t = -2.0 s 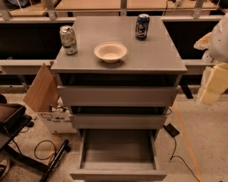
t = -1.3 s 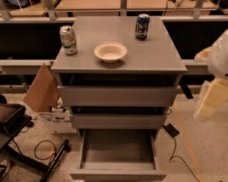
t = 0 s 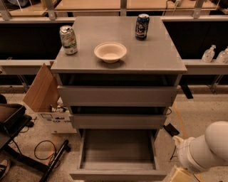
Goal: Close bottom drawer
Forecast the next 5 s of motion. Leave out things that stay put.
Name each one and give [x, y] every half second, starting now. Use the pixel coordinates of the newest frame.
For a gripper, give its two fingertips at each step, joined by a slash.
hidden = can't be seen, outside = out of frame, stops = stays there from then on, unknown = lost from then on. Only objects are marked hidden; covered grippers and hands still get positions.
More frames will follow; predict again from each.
gray bottom drawer: [118, 154] [118, 154] [118, 154] [118, 154] [118, 154] [118, 154] [118, 154] [118, 154] [118, 154] [118, 151] [118, 146]
robot gripper with yellow fingers: [174, 137]/[170, 181] [174, 137]/[171, 181] [167, 146]/[163, 181] [156, 161]/[154, 181] [146, 181]/[148, 181] [144, 181]/[146, 181] [143, 181]/[145, 181] [135, 181]/[138, 181] [129, 181]/[132, 181] [125, 180]/[127, 181] [123, 173]/[124, 176]

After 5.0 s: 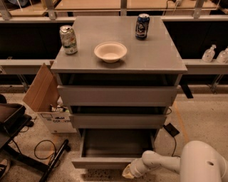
gray bottom drawer: [118, 146] [118, 138] [117, 134] [117, 132] [117, 131] [117, 130] [118, 128] stops
robot gripper with yellow fingers: [123, 173]/[124, 176] [122, 165]/[124, 168] [122, 159]/[124, 161] [121, 153]/[124, 156] [121, 148]/[124, 150] [122, 147]/[125, 150] [123, 146]/[126, 149] [124, 146]/[127, 148] [124, 146]/[127, 149] [129, 143]/[131, 145] [131, 135]/[133, 139]

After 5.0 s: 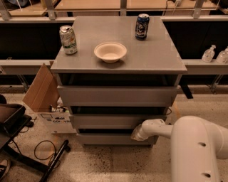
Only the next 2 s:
robot gripper with yellow fingers: [131, 135]/[133, 139] [131, 134]/[132, 137] [131, 135]/[132, 139] [141, 137]/[141, 143] [153, 141]/[154, 150]

